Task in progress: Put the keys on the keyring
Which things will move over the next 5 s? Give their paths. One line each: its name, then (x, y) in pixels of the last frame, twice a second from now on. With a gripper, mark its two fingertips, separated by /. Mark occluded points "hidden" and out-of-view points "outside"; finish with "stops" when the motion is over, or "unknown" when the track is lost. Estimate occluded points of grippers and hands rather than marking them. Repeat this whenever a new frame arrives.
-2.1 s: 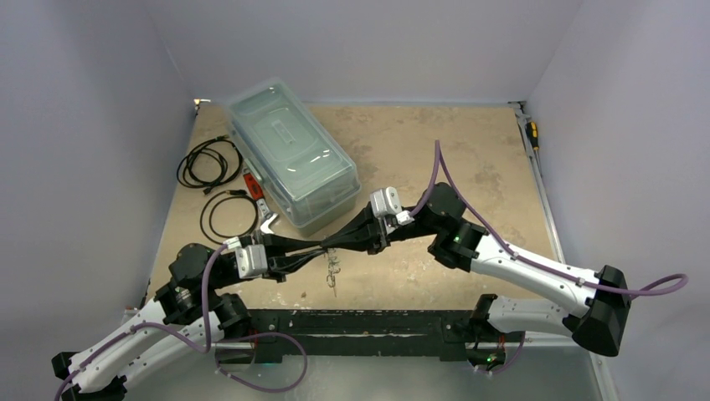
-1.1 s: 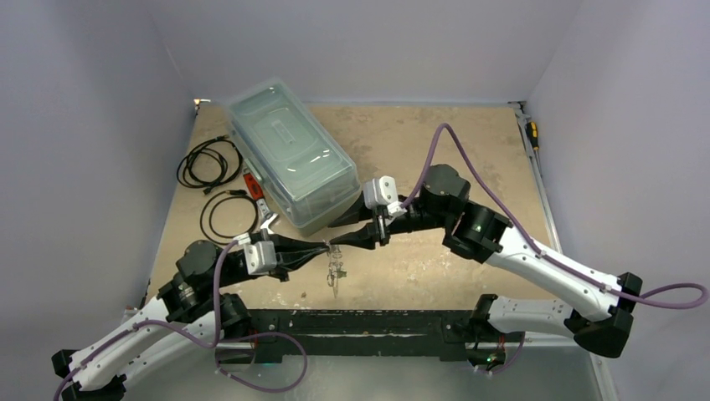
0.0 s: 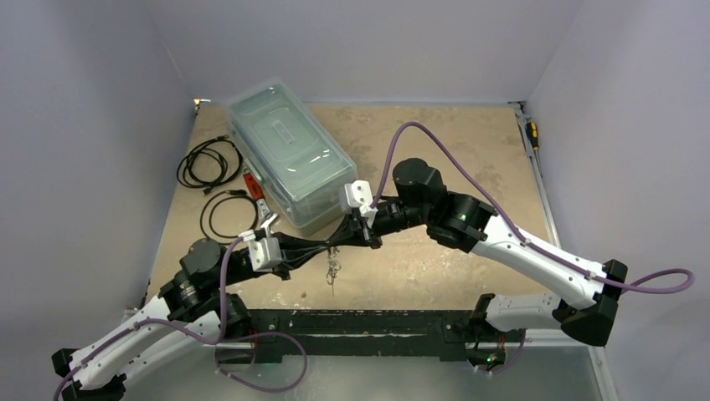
large flat metal keyring: (333, 266) (339, 269) (346, 267) (345, 273) (336, 273) (332, 276) (333, 274) (335, 275) (338, 272) (340, 271) (344, 269)
green-tagged key: (335, 268) (333, 270) (330, 276) (339, 277) (339, 277) (341, 279) (347, 275) (333, 280) (323, 282) (329, 284) (333, 284)
robot's left gripper: (329, 243)/(330, 245) (318, 231)/(324, 253) (320, 238)/(324, 255) (324, 237)/(329, 257) (330, 244)/(332, 253) (331, 249)/(331, 251) (330, 247)/(331, 253) (322, 240)/(326, 258) (323, 245)/(325, 254) (325, 246)/(326, 248) (329, 246)/(329, 248)

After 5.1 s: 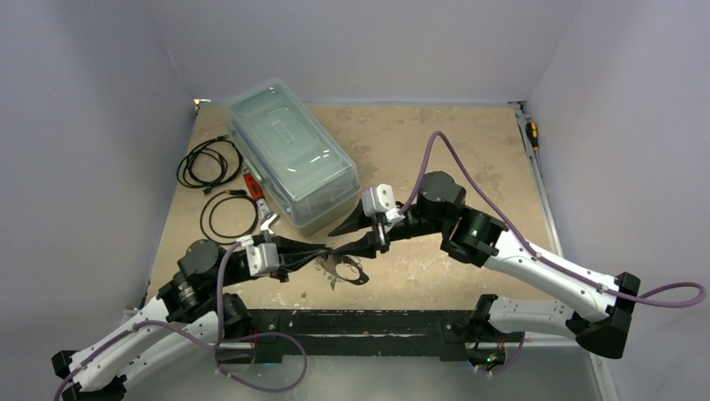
large flat metal keyring: (345, 268) (345, 268) (345, 268) (345, 269) (337, 276) (336, 281) (338, 287) (343, 287) (350, 283) (350, 280) (337, 280)
green-tagged key: (333, 284) (329, 282) (332, 284) (334, 284) (336, 277) (346, 282) (343, 290) (333, 289) (330, 295) (338, 297) (336, 288)
robot's left gripper: (329, 246)/(329, 248) (332, 247)/(332, 249) (332, 247)/(332, 249) (331, 245)/(332, 250) (326, 231)/(333, 256) (319, 235)/(325, 263) (324, 247)/(326, 266) (330, 254)/(331, 271) (332, 261)/(332, 266) (332, 259)/(332, 267) (324, 252)/(326, 273)
robot's right gripper: (331, 250)/(328, 235) (331, 250)/(329, 237) (330, 248)/(329, 244) (329, 246)/(329, 246) (334, 248)/(334, 248) (339, 255)/(339, 255) (334, 261)/(334, 261) (333, 263)/(333, 263) (333, 261)/(333, 261) (332, 258)/(332, 258) (334, 254)/(334, 254)

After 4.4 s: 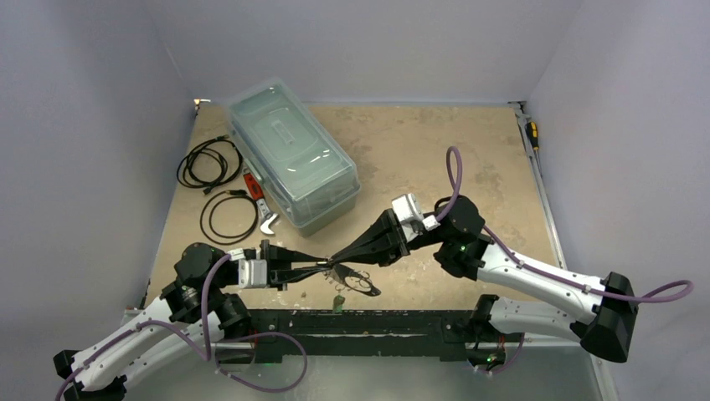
large flat metal keyring: (354, 280) (341, 280) (327, 280) (342, 276) (347, 272) stops
green-tagged key: (338, 300) (336, 290) (334, 280) (338, 288) (345, 286) (326, 288) (332, 287) (334, 292) (336, 292) (335, 276) (333, 278)
blue-tagged key: (327, 264) (324, 260) (322, 257) (320, 255) (322, 257) hidden hidden hidden hidden (326, 244) (328, 248)
robot's left gripper: (332, 260)/(332, 265) (327, 252)/(328, 274) (322, 250)/(324, 265) (326, 250)/(327, 258) (327, 251)/(328, 253) stops
robot's right gripper: (332, 258)/(332, 258) (334, 257)/(334, 257) (328, 251)/(328, 251) (325, 251)/(325, 251) (325, 251)/(325, 251) (326, 241)/(324, 226) (330, 247)/(329, 237) stops

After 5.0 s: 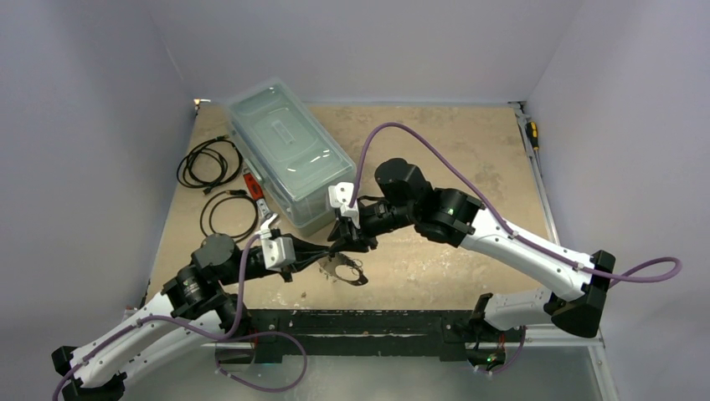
large flat metal keyring: (345, 269) (339, 269) (333, 267) (325, 262) (331, 272) (342, 271) (345, 275) (337, 279) (336, 279) (342, 275) (342, 270)
blue-tagged key: (328, 248) (329, 250) (336, 252) (358, 254) (342, 258) (333, 262) (327, 267) (334, 266) (338, 265) (327, 266) (321, 259)
robot's left gripper: (332, 248)/(332, 250) (330, 247)/(331, 249) (322, 235)/(327, 251) (317, 236)/(321, 248) (322, 245)/(324, 256) (326, 251)/(327, 256) (327, 254)/(327, 255) (327, 253)/(327, 255) (325, 243)/(329, 261) (323, 242)/(327, 259) (325, 248)/(326, 254)

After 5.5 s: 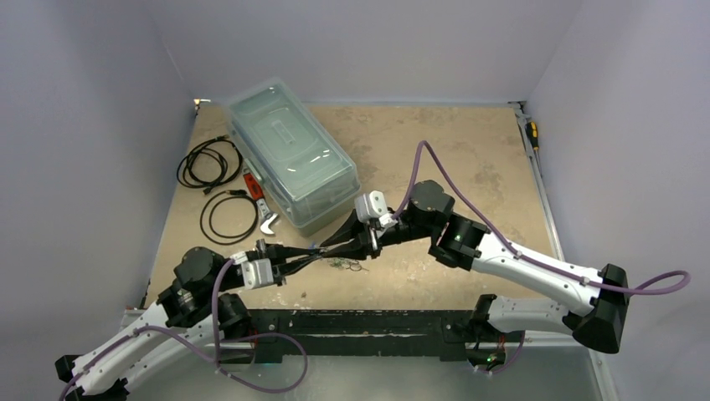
large flat metal keyring: (344, 260) (344, 257) (347, 257) (345, 260) (335, 281) (331, 281) (344, 280) (343, 275) (333, 278) (322, 277) (328, 278)
green-tagged key: (337, 264) (325, 269) (330, 271) (324, 272) (329, 284) (342, 283) (328, 296) (327, 284) (341, 287) stops
blue-tagged key: (313, 246) hidden hidden hidden (331, 269) (347, 271) (328, 269) (320, 255) (337, 256) (348, 264) (345, 260)
black-tagged key: (317, 255) hidden hidden hidden (326, 255) (332, 253) (316, 266) (319, 262) (325, 257) (326, 251) (326, 248)
robot's left gripper: (326, 249)/(326, 251) (328, 248)/(329, 250) (329, 248)/(329, 250) (330, 249)/(331, 251) (319, 231)/(327, 262) (317, 232)/(326, 264) (330, 248)/(332, 277) (328, 246)/(331, 260) (326, 240)/(330, 258) (328, 249)/(329, 251) (324, 244)/(325, 246)
robot's right gripper: (322, 255)/(320, 246) (326, 245)/(324, 230) (330, 254)/(327, 242) (327, 250)/(326, 248) (329, 251)/(329, 251) (332, 256)/(332, 256) (328, 260)/(328, 260) (328, 258)/(328, 258) (329, 257)/(329, 257) (329, 254)/(329, 254) (329, 249)/(329, 249)

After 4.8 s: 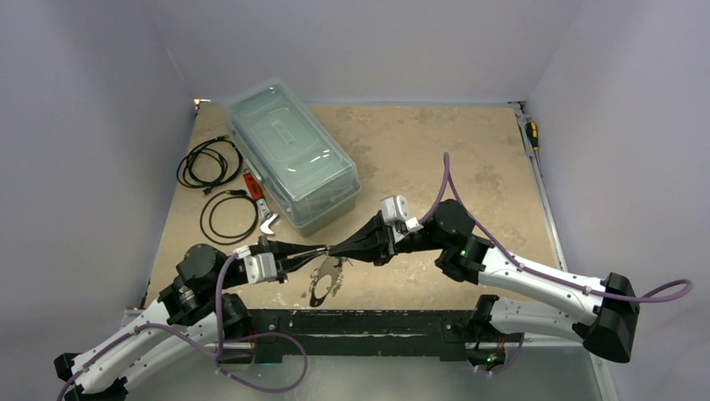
large flat metal keyring: (326, 280) (331, 274) (333, 268) (350, 252) (380, 232) (403, 226) (409, 236) (416, 238) (427, 228) (421, 231) (417, 233)
green-tagged key: (335, 288) (341, 279) (337, 271) (345, 258) (360, 245) (406, 225) (426, 215) (431, 209) (444, 195) (436, 196) (430, 196)
blue-tagged key: (344, 261) (347, 257) (343, 249) (351, 239) hidden (391, 225) (386, 231) (392, 230) (404, 225) (397, 224) (393, 223)
black-tagged key: (326, 249) (326, 246) (332, 241) (347, 227) (378, 207) (388, 219) (382, 245) (387, 251) (397, 243) (386, 247) (379, 249)
robot's left gripper: (327, 246)/(328, 248) (323, 242)/(324, 244) (327, 239)/(327, 241) (344, 225)/(345, 227) (372, 211)/(373, 212) (413, 181)/(414, 182) (378, 254)/(379, 255) (383, 251)/(384, 252) (401, 239)/(402, 240) (364, 236)/(382, 252) (331, 207)/(361, 225)
robot's right gripper: (329, 251)/(329, 251) (331, 253)/(331, 241) (339, 257)/(343, 221) (380, 223)/(403, 194) (423, 201)/(450, 188) (446, 190)/(474, 184) (430, 191)/(460, 184) (425, 191)/(455, 184) (432, 190)/(463, 185) stops

